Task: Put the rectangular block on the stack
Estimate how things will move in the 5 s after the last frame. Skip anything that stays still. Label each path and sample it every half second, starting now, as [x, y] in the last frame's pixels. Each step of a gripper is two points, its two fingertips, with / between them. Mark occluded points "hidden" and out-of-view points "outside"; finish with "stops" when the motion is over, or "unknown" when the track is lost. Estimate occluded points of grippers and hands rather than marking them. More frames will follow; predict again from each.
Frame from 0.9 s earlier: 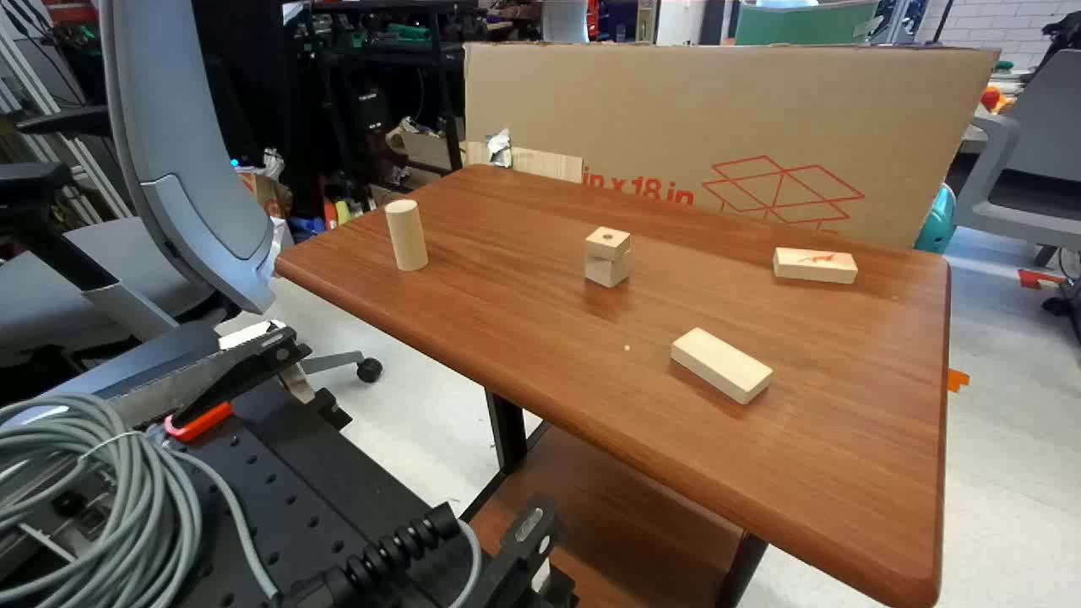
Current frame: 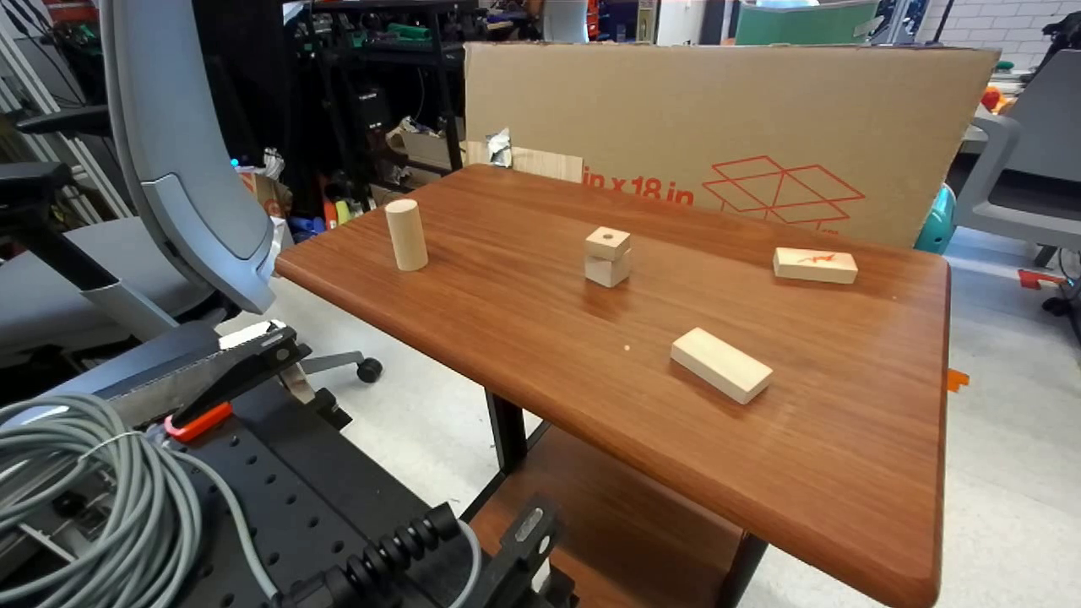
gripper: outside outside outside outside [757, 191]/[614, 149] [788, 286]/[658, 229] [827, 356]/[687, 296] [794, 380]/[667, 327] [793, 389]/[667, 338] [799, 386]/[674, 339] [802, 398]/[678, 350]

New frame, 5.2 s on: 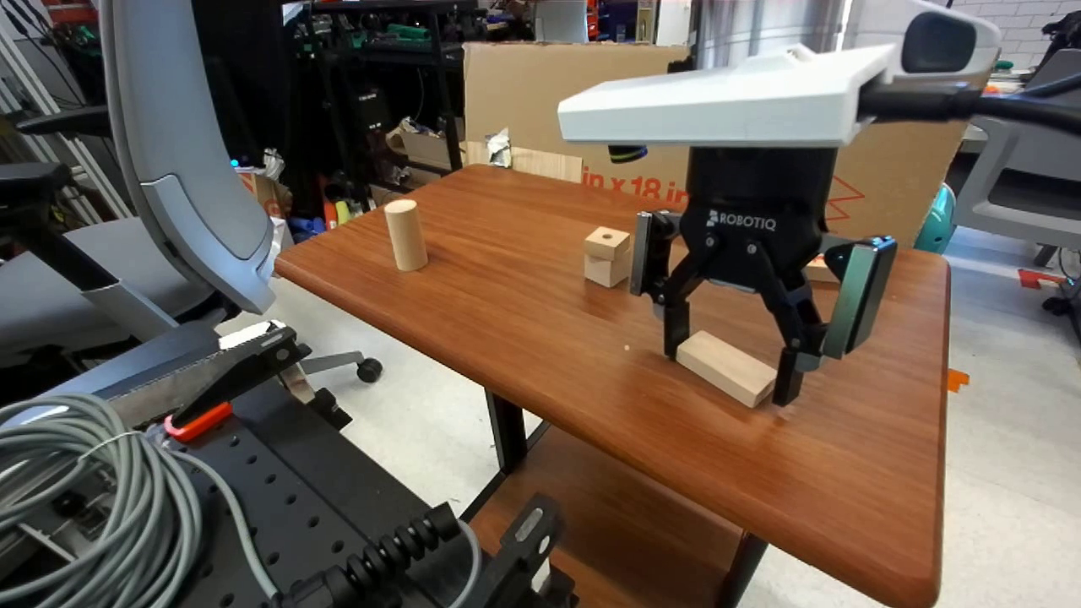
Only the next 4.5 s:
plain rectangular wooden block: [728, 368] [718, 283] [708, 198] [674, 146] [627, 157] [611, 187] [608, 212] [603, 224] stops
gripper: [783, 400]/[678, 359] [771, 390]/[684, 359] [771, 275]/[680, 258] [721, 140]/[635, 137] [656, 164]/[582, 160] [647, 197]/[580, 190] [640, 220]/[576, 212] [628, 240]/[568, 230] [638, 232]/[571, 222] [642, 224]/[558, 212]

